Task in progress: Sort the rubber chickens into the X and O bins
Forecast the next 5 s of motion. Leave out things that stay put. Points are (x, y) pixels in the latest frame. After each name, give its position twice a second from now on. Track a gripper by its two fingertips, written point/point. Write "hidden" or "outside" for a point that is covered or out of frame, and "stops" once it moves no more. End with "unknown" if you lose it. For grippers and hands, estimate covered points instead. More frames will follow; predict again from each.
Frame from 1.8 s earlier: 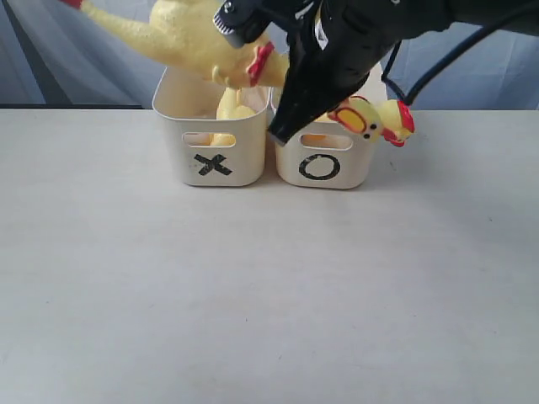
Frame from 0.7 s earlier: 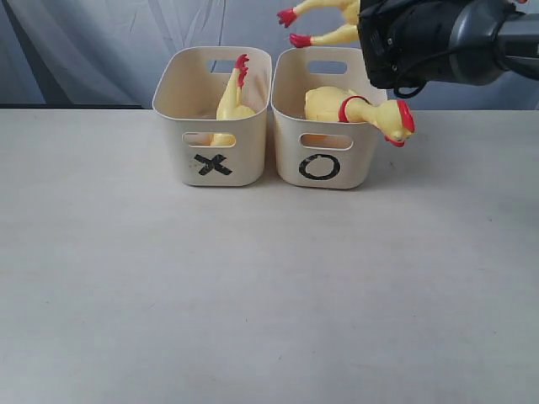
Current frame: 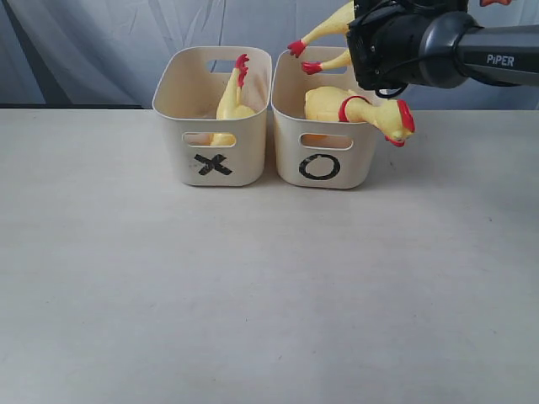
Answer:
large yellow rubber chicken: (382, 25) (386, 45) (367, 44) (347, 44) (346, 40) (356, 53) (363, 60) stops
robot's right gripper: outside (450, 14)/(449, 6) (440, 27)/outside (393, 6)/outside (406, 11)/outside (401, 26)/outside (407, 27)/outside (362, 58)/outside (300, 59)/(334, 30) (350, 110)/(350, 109) (383, 162)/(383, 162)

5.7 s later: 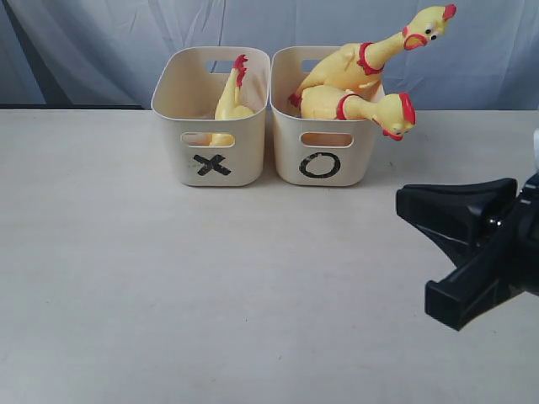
robot's right gripper: (400, 198)/(401, 198) (511, 128)/(512, 128) outside outside outside outside outside outside outside outside outside

